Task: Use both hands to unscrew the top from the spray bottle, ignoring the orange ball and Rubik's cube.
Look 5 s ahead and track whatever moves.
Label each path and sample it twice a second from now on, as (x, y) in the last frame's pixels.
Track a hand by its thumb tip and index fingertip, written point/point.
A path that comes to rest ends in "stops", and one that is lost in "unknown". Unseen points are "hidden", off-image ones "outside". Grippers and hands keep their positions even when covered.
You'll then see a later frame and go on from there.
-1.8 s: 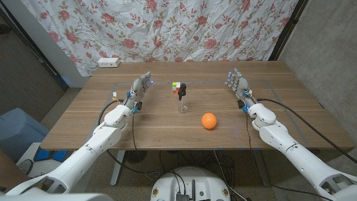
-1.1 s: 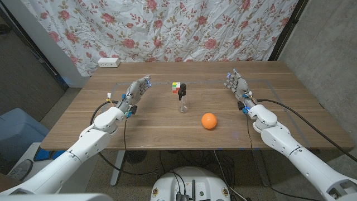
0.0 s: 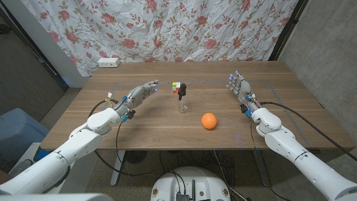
left hand: (156, 90)/(158, 81) (160, 91)/(162, 83) (165, 94)/(166, 85) (168, 98)/(170, 87) (170, 102)/(172, 89) (171, 104)/(175, 92) (174, 105)/(177, 92) (178, 105)/(180, 92) (181, 105)/(183, 93) (184, 105)/(186, 94) (185, 105)/(188, 95)
right hand: (231, 76)/(237, 71) (230, 76)/(236, 71) (229, 76)/(234, 71) (229, 77)/(234, 71) (229, 78)/(234, 73) (230, 79)/(235, 74) (231, 79)/(236, 74) (232, 80)/(237, 75) (233, 80)/(239, 76) (234, 81)/(240, 76) (235, 82)/(241, 77)

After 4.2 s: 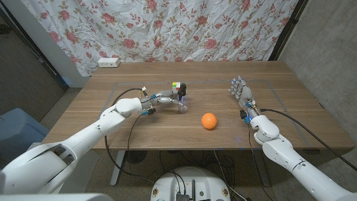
clear spray bottle with black top: (183, 99) (183, 98) (184, 97) (184, 95) (184, 93) (184, 91) (185, 89) (186, 88) (188, 89) stops
left hand: (183, 105)/(185, 93) (184, 105)/(187, 94) (186, 105)/(188, 95) (187, 103)/(190, 94) (187, 99)/(189, 90) (187, 98)/(190, 88) (189, 97)/(190, 87) (190, 95)/(191, 86) (192, 96)/(192, 86) (193, 96)/(193, 87) (195, 95)/(193, 87)
right hand: (234, 80)/(239, 76) (235, 81)/(241, 77) (235, 83)/(242, 77) (236, 83)/(243, 77) (236, 80)/(242, 75) (235, 75)/(240, 71) (233, 69)/(238, 65) (230, 63)/(232, 59) (225, 59)/(226, 55) (219, 59)/(220, 56) (213, 62)/(217, 57)

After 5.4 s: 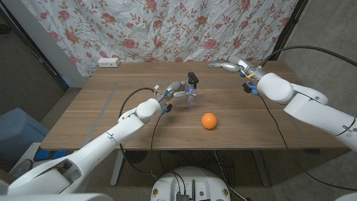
right hand: (209, 66)/(215, 59) (204, 70)/(209, 60) (200, 73)/(206, 63) (197, 76)/(205, 65) (195, 78)/(203, 67) (193, 81)/(201, 70) (191, 83)/(199, 72) (191, 85)/(198, 75) (191, 85)/(197, 76) stops

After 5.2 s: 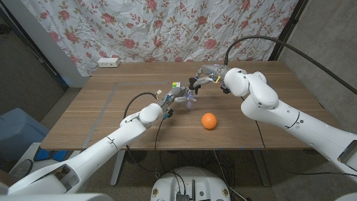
right hand: (193, 86)/(196, 78) (194, 86)/(195, 77) (194, 85)/(194, 77) (195, 85)/(193, 78) (197, 84)/(193, 79) (198, 83)/(192, 79) (198, 81)/(192, 79) (198, 80)/(193, 78) (197, 79)/(194, 76) (197, 77)/(196, 73) (197, 74)/(197, 70)

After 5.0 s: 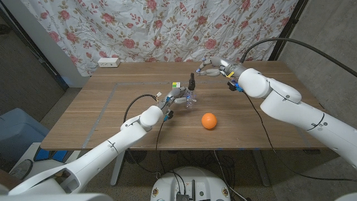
right hand: (197, 74)/(197, 70) (196, 73)/(200, 70) (193, 74)/(200, 70) (190, 76)/(199, 71) (188, 79)/(198, 73) (187, 81)/(197, 75) (188, 82)/(196, 76) (188, 83)/(196, 77) (189, 83)/(195, 77) (190, 83)/(193, 76) (192, 82)/(191, 75)

